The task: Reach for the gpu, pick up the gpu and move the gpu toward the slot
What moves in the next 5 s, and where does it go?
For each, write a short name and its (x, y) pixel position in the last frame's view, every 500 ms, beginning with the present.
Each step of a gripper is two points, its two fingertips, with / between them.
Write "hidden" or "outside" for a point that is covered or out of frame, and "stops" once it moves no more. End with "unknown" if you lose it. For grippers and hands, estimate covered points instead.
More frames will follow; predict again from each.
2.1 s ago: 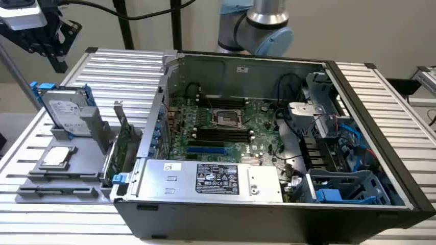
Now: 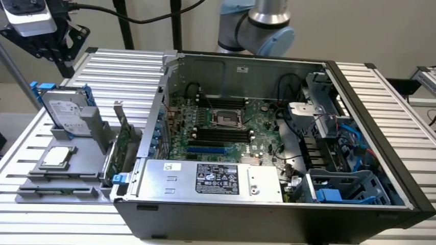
black two-finger gripper: (66, 78)/(71, 77) (74, 83)/(78, 82) (80, 89)/(85, 89) (84, 98)/(89, 97) (88, 103)/(93, 102) (91, 105)/(96, 104) (94, 107)/(99, 106) (96, 108)/(102, 108) (92, 108)/(105, 108) (88, 109)/(110, 109) (88, 112)/(111, 112)

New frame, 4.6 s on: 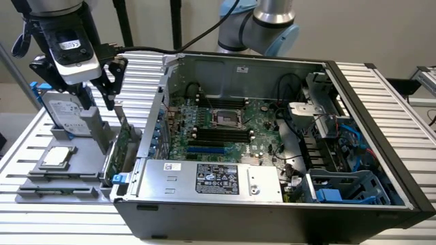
black two-finger gripper: (87, 109)/(111, 109) (88, 113)/(111, 113) (89, 117)/(111, 118) (90, 122)/(112, 122) (92, 127)/(113, 127) (94, 132)/(114, 132) (96, 136)/(115, 136) (99, 141)/(116, 141) (102, 143)/(118, 143) (104, 146)/(119, 146) (105, 147)/(120, 147)

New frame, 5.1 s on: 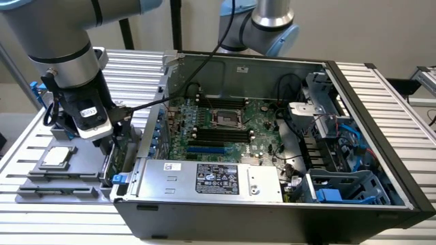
green graphics card: (118, 150) (118, 150) (118, 150) (118, 150) (118, 150) (118, 150) (118, 150) (118, 150) (115, 148) (112, 145) (108, 139)
black two-finger gripper: (106, 148)/(121, 148) (108, 149)/(121, 149) (109, 150)/(122, 150) (110, 151)/(122, 151) (111, 151)/(121, 151) (111, 151)/(120, 151) (112, 151)/(119, 151) (112, 151)/(119, 151) (109, 148)/(116, 148) (105, 142)/(113, 142) (101, 134)/(110, 134)

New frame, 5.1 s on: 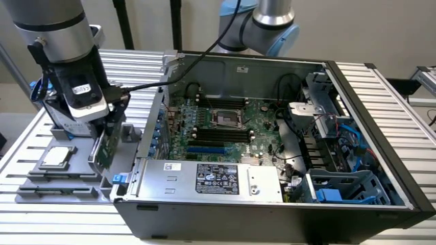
green graphics card: (108, 138) (109, 131) (110, 125) (111, 118) (112, 111) (124, 108) (136, 104) (148, 101) (160, 99) (174, 99) (189, 99)
black two-finger gripper: (100, 133)/(110, 133) (101, 125)/(111, 125) (102, 117)/(112, 117) (103, 109)/(114, 109) (104, 101)/(115, 101) (117, 95)/(128, 95) (129, 90)/(141, 90) (142, 85)/(154, 85) (155, 82)/(167, 82) (170, 84)/(183, 84) (185, 86)/(197, 86)

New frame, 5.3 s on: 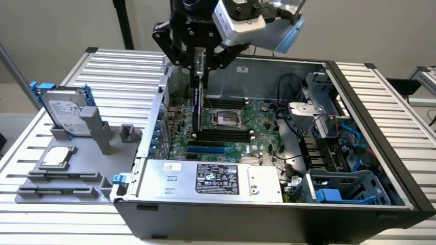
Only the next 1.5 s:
green graphics card: (198, 99) (210, 99) (222, 99) (234, 100)
black two-finger gripper: (193, 87)/(205, 88) (205, 88)/(216, 89) (217, 89)/(228, 90) (229, 90)/(239, 91)

